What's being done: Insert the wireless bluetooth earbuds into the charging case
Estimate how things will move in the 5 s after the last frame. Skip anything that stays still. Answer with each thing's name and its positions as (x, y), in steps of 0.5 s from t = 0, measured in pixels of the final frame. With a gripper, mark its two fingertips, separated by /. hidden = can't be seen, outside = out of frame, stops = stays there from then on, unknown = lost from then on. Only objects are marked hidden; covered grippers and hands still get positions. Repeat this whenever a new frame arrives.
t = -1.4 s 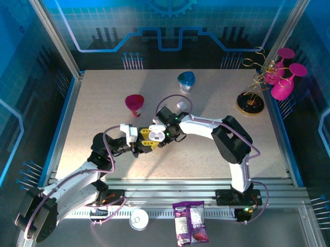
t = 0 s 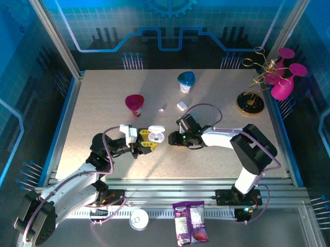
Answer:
robot's right gripper: (170, 141)/(177, 142) (170, 139)/(176, 141) (169, 139)/(175, 140) (167, 136)/(173, 137) (167, 134)/(172, 135) (166, 135)/(172, 136) (166, 136)/(170, 137) (166, 140)/(170, 140) (163, 138)/(167, 139) stops

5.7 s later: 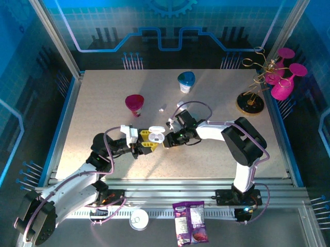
white earbud charging case: (156, 135) (156, 135) (156, 135) (156, 135) (156, 135) (156, 135) (158, 135) (159, 134) (161, 132) (164, 128) (169, 124)
robot's left gripper: (157, 135)/(158, 142) (157, 135)/(158, 142) (156, 135)/(158, 142) (156, 135)/(157, 142) (156, 135)/(157, 142) (156, 135)/(157, 142) (157, 135)/(159, 142) (159, 135)/(160, 141) (161, 134)/(162, 140) (163, 130)/(165, 136) (168, 125)/(171, 131)
robot's right gripper: (164, 145)/(168, 144) (164, 147)/(167, 146) (164, 148)/(167, 147) (166, 148)/(168, 147) (164, 147)/(167, 147) (168, 144)/(170, 144) (193, 130)/(194, 130) (201, 130)/(202, 130) (202, 129)/(203, 129) (195, 127)/(197, 127) (176, 127)/(178, 127)

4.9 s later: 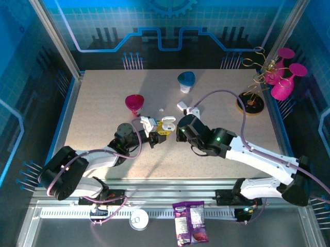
white earbud charging case: (169, 124) (170, 125) (170, 125) (164, 124) (159, 123) (153, 125) stops
robot's left gripper: (167, 126)/(170, 131) (169, 126)/(171, 132) (169, 125)/(172, 131) (169, 124)/(172, 130) (160, 124)/(163, 130) (152, 126)/(156, 132) (152, 127)/(156, 133) stops
robot's right gripper: (180, 127)/(181, 127) (169, 125)/(170, 125) (167, 126)/(169, 126) (165, 125)/(172, 124) (181, 116)/(189, 116) (166, 112)/(173, 112) (158, 109)/(162, 108) stops

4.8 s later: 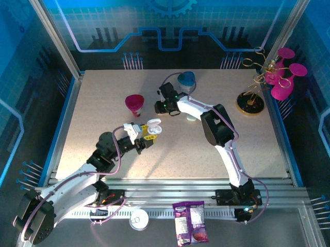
robot's right gripper: (157, 110)/(162, 109) (159, 111)/(162, 111) (162, 116)/(164, 115) (162, 117)/(166, 116) (162, 118)/(166, 117) (166, 121)/(168, 120) (190, 141)/(193, 140) (187, 146)/(194, 146) (184, 151)/(191, 150) (187, 145)/(192, 143) (188, 149)/(192, 146)

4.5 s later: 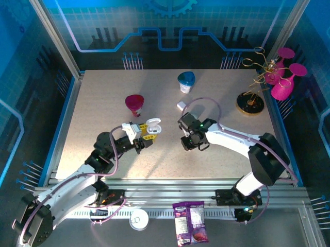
white earbud charging case: (154, 126) (153, 126) (153, 126) (152, 127) (153, 127) (156, 128) (159, 127) stops
white wireless earbud: (151, 129) (151, 130) (150, 130) (150, 130) (150, 131) (153, 131) (156, 129) stops
white wireless earbud: (189, 150) hidden hidden hidden hidden hidden hidden hidden (166, 134) (165, 132) (164, 131)
robot's left gripper: (153, 128)/(156, 133) (151, 128)/(155, 134) (151, 128)/(155, 134) (151, 128)/(155, 134) (151, 128)/(155, 134) (154, 130)/(158, 136) (158, 128)/(161, 134) (159, 129)/(162, 135) stops
robot's right gripper: (187, 145)/(192, 143) (188, 149)/(192, 146) (188, 150)/(191, 147) (189, 150)/(191, 148) (189, 143)/(191, 141) (191, 138)/(193, 137) (187, 134)/(189, 133) (178, 131)/(179, 131) (168, 132)/(169, 131) (167, 129)/(168, 128) (165, 128)/(166, 127)

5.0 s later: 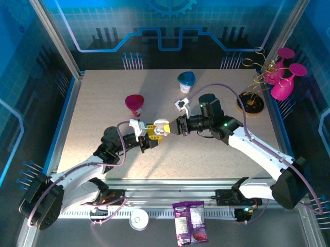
white earbud charging case: (161, 128) (162, 127) (162, 127) (162, 127) (163, 129) (163, 130) (163, 127) (166, 126) (170, 124) (173, 127) (173, 127)
robot's left gripper: (161, 129)/(163, 136) (161, 128)/(163, 134) (161, 128)/(164, 134) (162, 129)/(164, 135) (162, 130)/(164, 136) (163, 129)/(165, 135) (163, 125)/(165, 132) (163, 125)/(165, 132) (154, 125)/(163, 142) (143, 130)/(156, 143) (125, 121)/(142, 128)
robot's right gripper: (165, 128)/(166, 127) (165, 128)/(167, 127) (166, 127)/(169, 125) (168, 121)/(175, 116) (167, 121)/(175, 118) (169, 128)/(175, 128) (165, 126)/(167, 131) (165, 126)/(165, 128) (170, 121)/(172, 123) (173, 126)/(176, 127) (178, 116)/(193, 116)

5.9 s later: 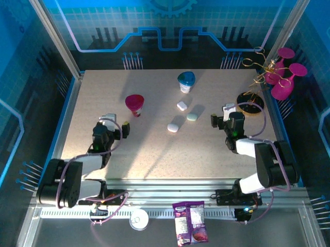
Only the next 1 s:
robot's left gripper: (108, 121)/(126, 122) (108, 117)/(125, 117) (108, 114)/(125, 114)

